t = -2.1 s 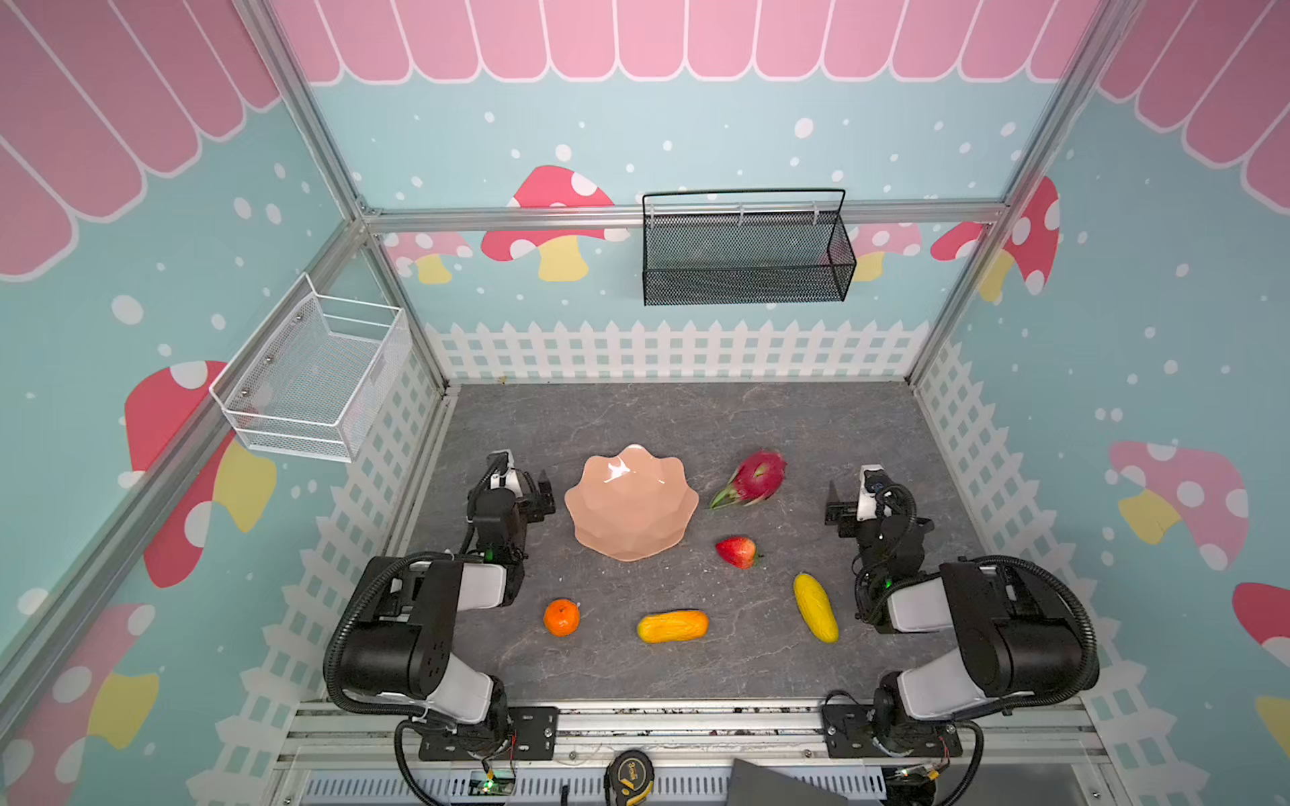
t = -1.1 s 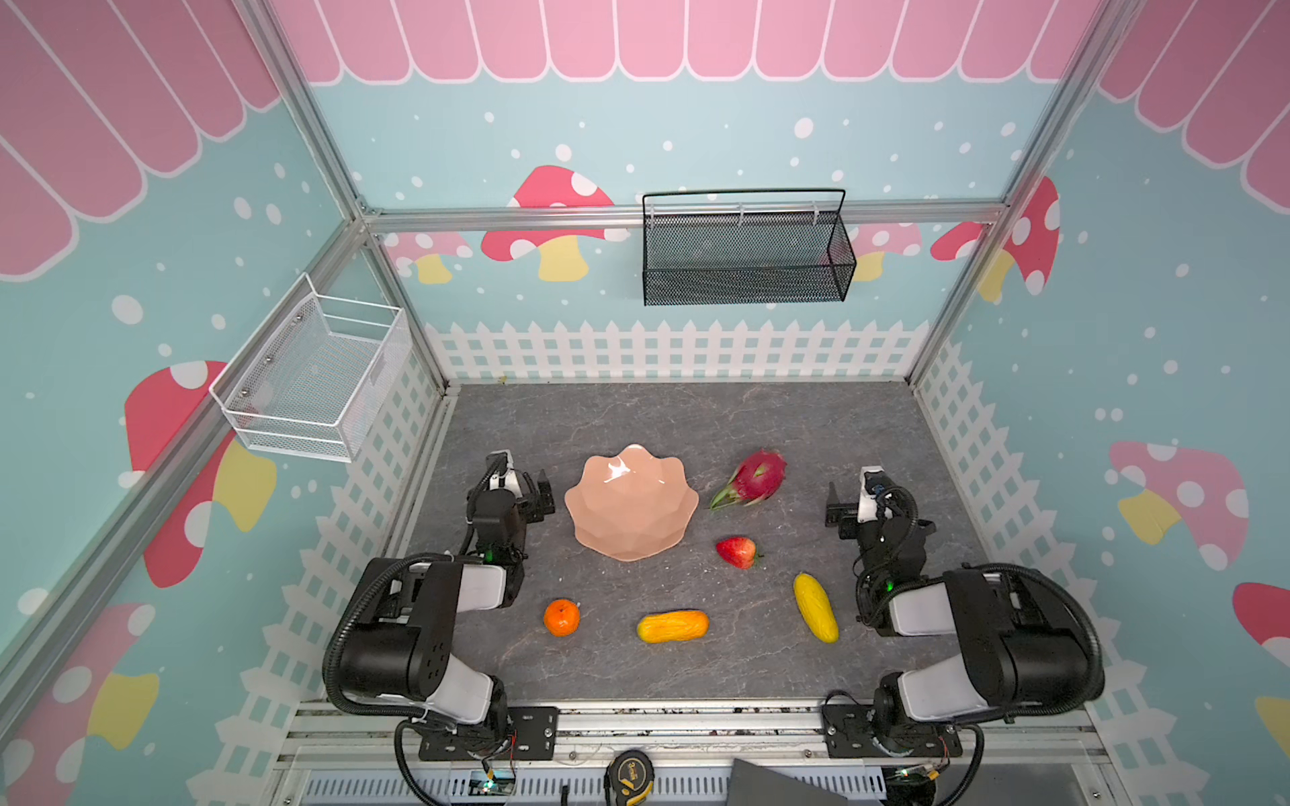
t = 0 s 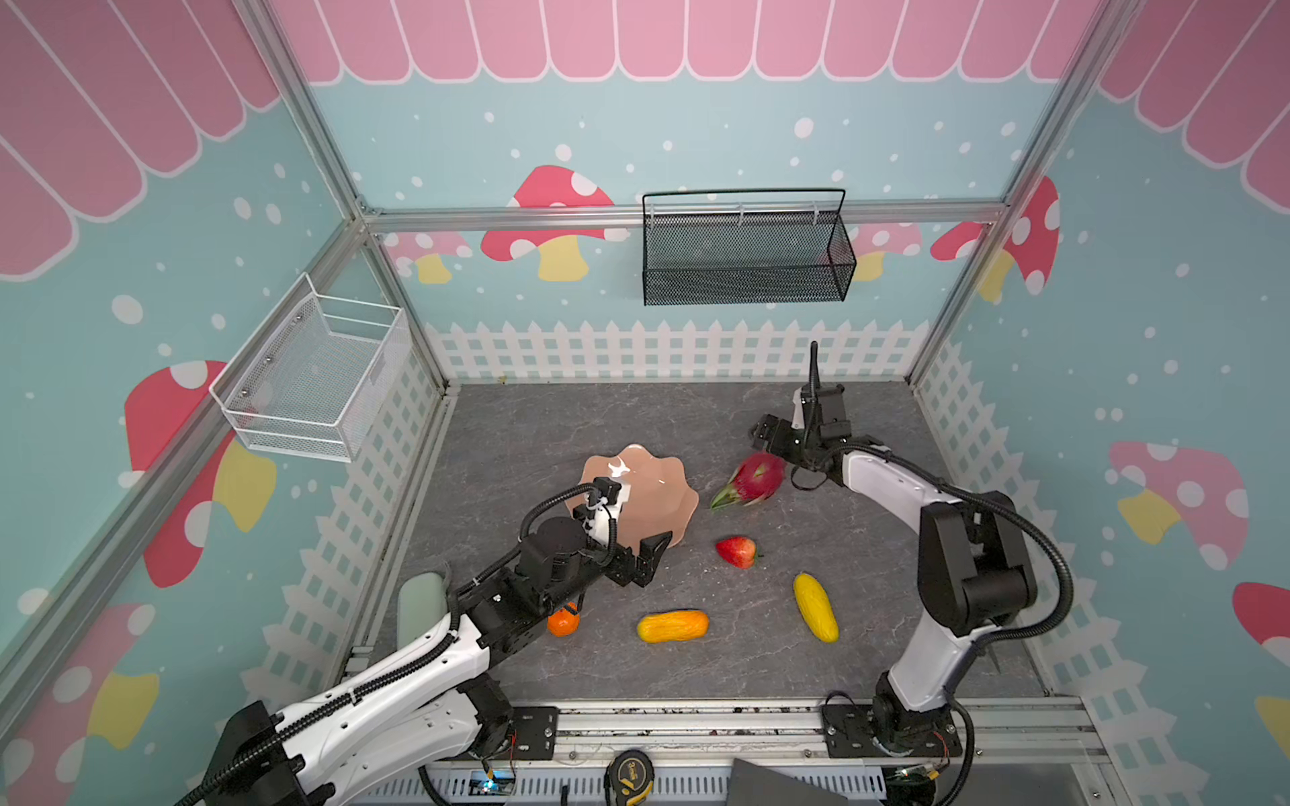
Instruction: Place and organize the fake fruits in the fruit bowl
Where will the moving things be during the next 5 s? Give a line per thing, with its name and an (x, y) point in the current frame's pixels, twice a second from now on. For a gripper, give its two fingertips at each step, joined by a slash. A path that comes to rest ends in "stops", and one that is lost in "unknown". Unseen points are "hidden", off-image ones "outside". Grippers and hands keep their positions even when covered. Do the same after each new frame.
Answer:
pink dragon fruit: (754, 478) (753, 482) (749, 487) (722, 489) (663, 497) (634, 497) stops
robot's left gripper: (623, 508)/(669, 535) (623, 508)/(669, 535) (615, 510)/(662, 537) (577, 504)/(630, 517) (558, 517)/(612, 521) (558, 523)/(610, 526) (556, 524)/(609, 528) (571, 529)/(621, 537) (646, 582)/(681, 611) (668, 603)/(693, 632) (678, 617)/(696, 641)
robot's right gripper: (751, 432)/(789, 448) (746, 455)/(787, 470) (744, 463)/(777, 476) (680, 441)/(715, 438) (617, 479)/(646, 471) (611, 484)/(640, 478) (607, 482)/(645, 473) (629, 478)/(668, 464) (717, 594)/(756, 582) (734, 626)/(766, 616) (733, 632)/(765, 623)

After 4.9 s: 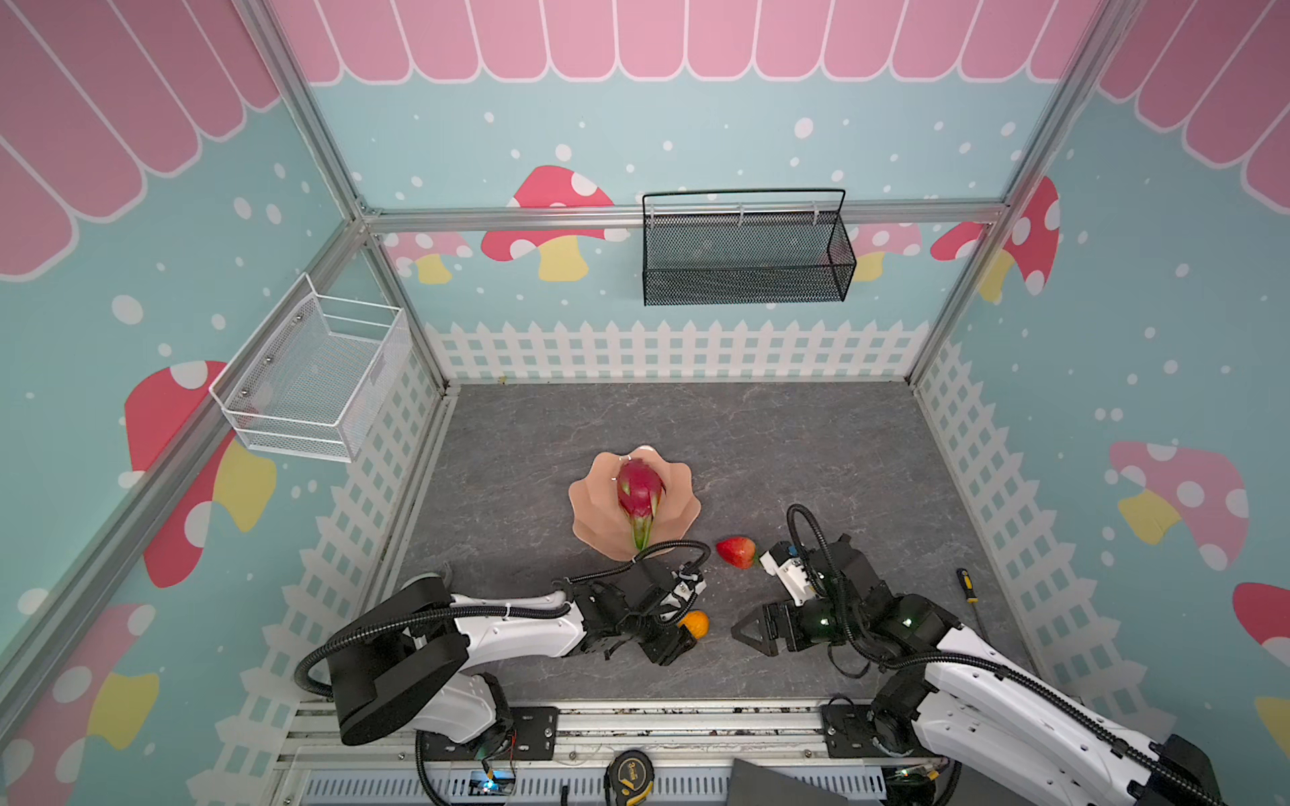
oblong orange-yellow fruit: (673, 627) (673, 602) (628, 518) (596, 491) (606, 505) stops
oblong yellow fruit: hidden hidden (814, 607) (814, 607) (814, 607) (814, 607) (814, 607) (811, 603) (760, 523) (673, 482) (671, 489)
robot's left gripper: (673, 617)/(694, 644) (690, 601)/(704, 619) (619, 501)/(639, 508) (586, 480)/(606, 479) (592, 491)/(614, 489) (591, 476)/(630, 476) (691, 580)/(723, 632) (690, 575)/(722, 628) (615, 518)/(664, 545) (579, 514)/(628, 522) (580, 519)/(628, 526)
robot's right gripper: (733, 632)/(766, 623) (727, 620)/(759, 611) (688, 559)/(717, 544) (640, 535)/(667, 516) (651, 546)/(680, 528) (705, 549)/(749, 543) (797, 604)/(855, 614) (799, 609)/(833, 615) (747, 519)/(768, 519) (667, 488)/(685, 487) (663, 493)/(684, 492)

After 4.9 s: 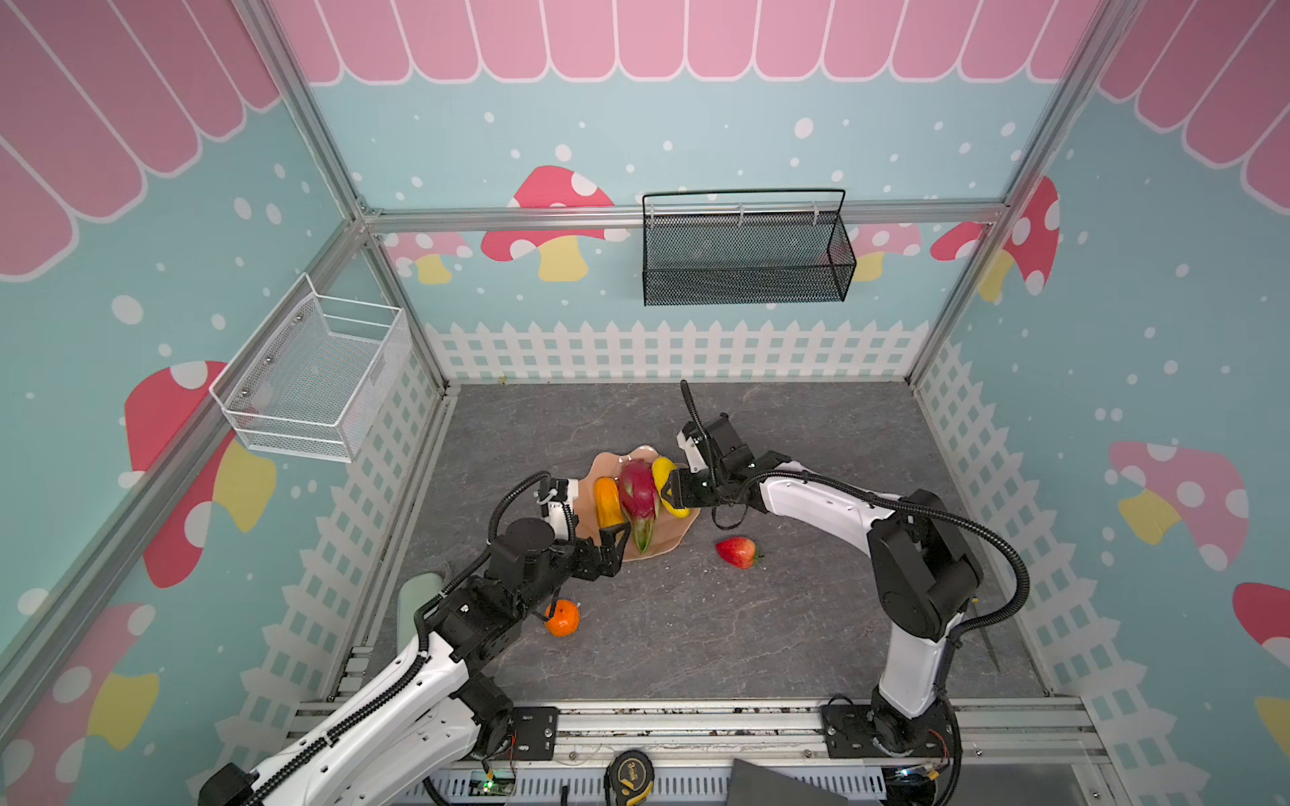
red strawberry: (738, 550) (738, 550) (738, 550) hidden hidden (692, 521) (655, 519) (658, 527) stops
robot's left gripper: (579, 518)/(628, 526) (580, 519)/(628, 526) (590, 524)/(637, 535) (604, 525)/(648, 539) (605, 523)/(649, 536) (592, 523)/(640, 533) (580, 526)/(629, 534) (580, 530)/(629, 538) (551, 555)/(603, 549) (541, 609)/(590, 596) (554, 612)/(585, 604)
robot's right gripper: (663, 493)/(683, 492) (660, 493)/(689, 491) (688, 492)/(731, 486) (718, 552)/(760, 537) (727, 557)/(750, 547) (678, 516)/(699, 502) (654, 532)/(672, 515) (657, 537)/(678, 518) (648, 533)/(677, 501) (651, 647)/(667, 603) (645, 643)/(661, 598)

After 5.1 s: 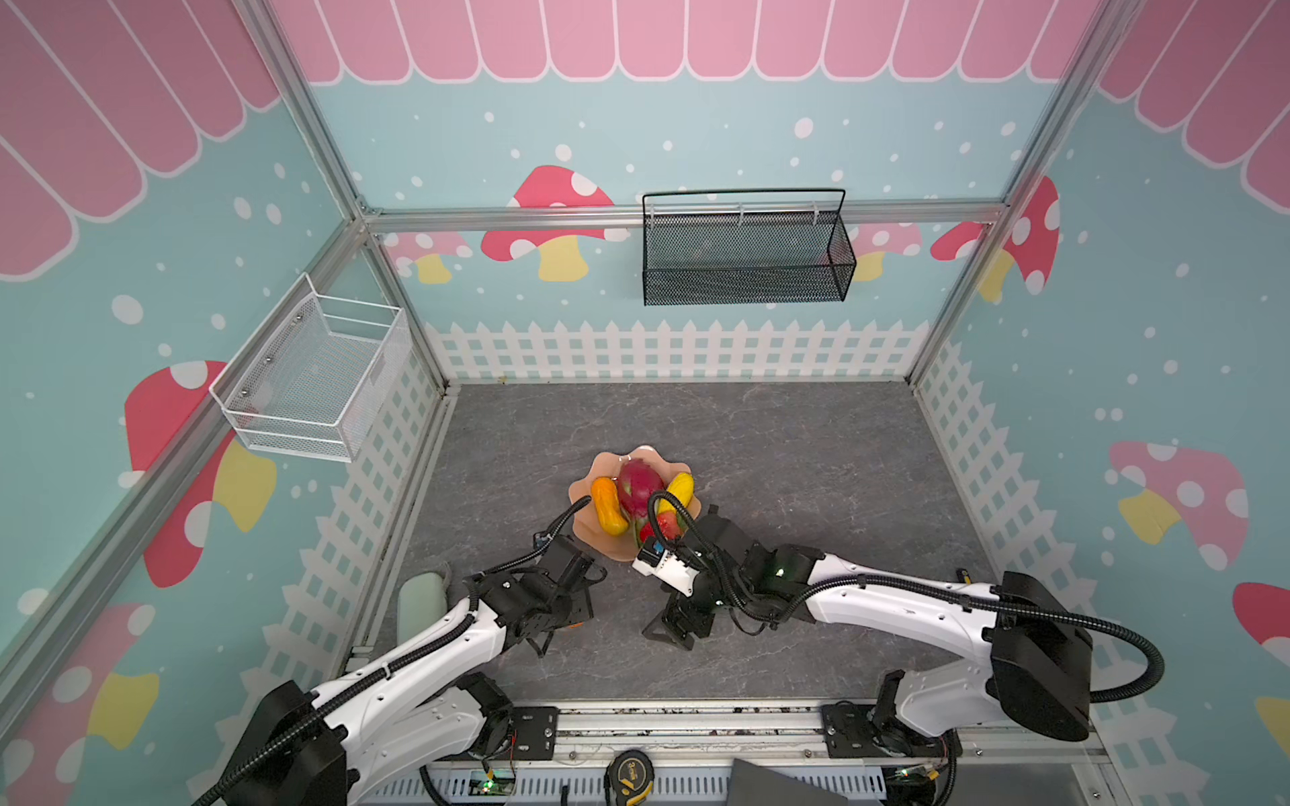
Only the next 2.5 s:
small round orange: (562, 613) hidden hidden (623, 536) stops
robot's left gripper: (556, 606)/(587, 598) (603, 532)/(632, 527) (607, 529)/(646, 526) (562, 495)/(616, 491) (470, 524)/(524, 510) (479, 499)/(531, 486)
robot's right gripper: (646, 632)/(663, 589) (661, 577)/(688, 546) (664, 582)/(691, 551) (730, 523)/(769, 512) (849, 529)/(905, 539) (833, 494)/(887, 497)

